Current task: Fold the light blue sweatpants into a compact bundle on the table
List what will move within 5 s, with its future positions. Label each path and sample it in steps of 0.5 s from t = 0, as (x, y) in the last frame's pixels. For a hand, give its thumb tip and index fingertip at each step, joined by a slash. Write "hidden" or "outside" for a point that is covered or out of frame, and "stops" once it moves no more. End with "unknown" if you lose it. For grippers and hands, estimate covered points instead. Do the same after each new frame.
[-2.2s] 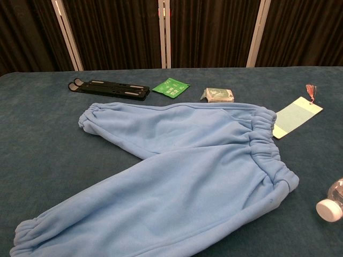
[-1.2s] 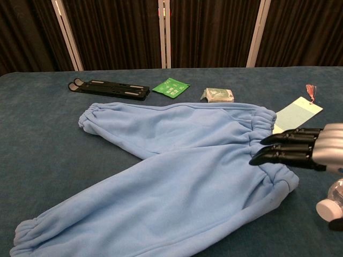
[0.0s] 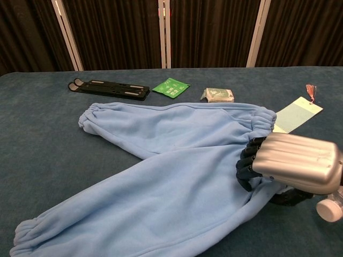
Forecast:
light blue sweatpants: (166, 178) (165, 177) (164, 176) (162, 175) (162, 174) (161, 172) (161, 169) (158, 173) (160, 183) (163, 194) (167, 172)
left robot hand: outside outside (0, 233)/(18, 199) (1, 256)/(48, 241) (8, 256)/(60, 254) (21, 255)/(69, 249) (28, 241)/(47, 243) (5, 239)/(16, 235) outside outside (12, 177)/(20, 163)
right robot hand: (268, 199)/(250, 190) (257, 187)/(248, 181) (249, 180)/(240, 174) (248, 174)/(240, 167) (248, 168)/(240, 161) (248, 166)/(240, 158) (247, 167)/(240, 158) (255, 180)/(245, 170) (268, 209)/(251, 193) (282, 241)/(257, 220) (258, 169)/(246, 150)

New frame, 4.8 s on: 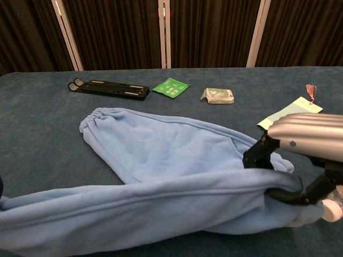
light blue sweatpants: (166, 185) (168, 153) (177, 140) (181, 144) (181, 149) (181, 149) (181, 149) (181, 149) (180, 143) (183, 140) (210, 146)
left robot hand: (0, 220)/(0, 201) (31, 113)/(49, 107) (69, 94)/(80, 89) (83, 99)/(96, 85) (79, 87)/(97, 63) (65, 68)/(82, 39) outside outside outside outside outside
right robot hand: (265, 192)/(249, 171) (248, 135)/(243, 118) (246, 121)/(244, 108) (247, 127)/(239, 102) (261, 134)/(236, 87) (279, 150)/(239, 100) (279, 185)/(224, 147) (275, 195)/(217, 166) (264, 175)/(227, 163) (261, 164)/(234, 157) (306, 165)/(273, 158)

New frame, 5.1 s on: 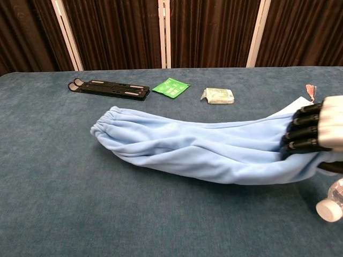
light blue sweatpants: (217, 148) (243, 154) (203, 157) (188, 152) (179, 147) (178, 146) (178, 146) (173, 148) (169, 149) (170, 147) (170, 147)
right robot hand: (317, 165)/(282, 159) (342, 158)/(319, 153) (233, 138)/(206, 137) (181, 142)/(157, 139) (171, 134)/(111, 99) (174, 99)/(131, 71) (180, 96)/(152, 95) (158, 107)/(135, 113) (148, 125)/(128, 131) (146, 126)/(133, 111) (278, 97)/(237, 24)

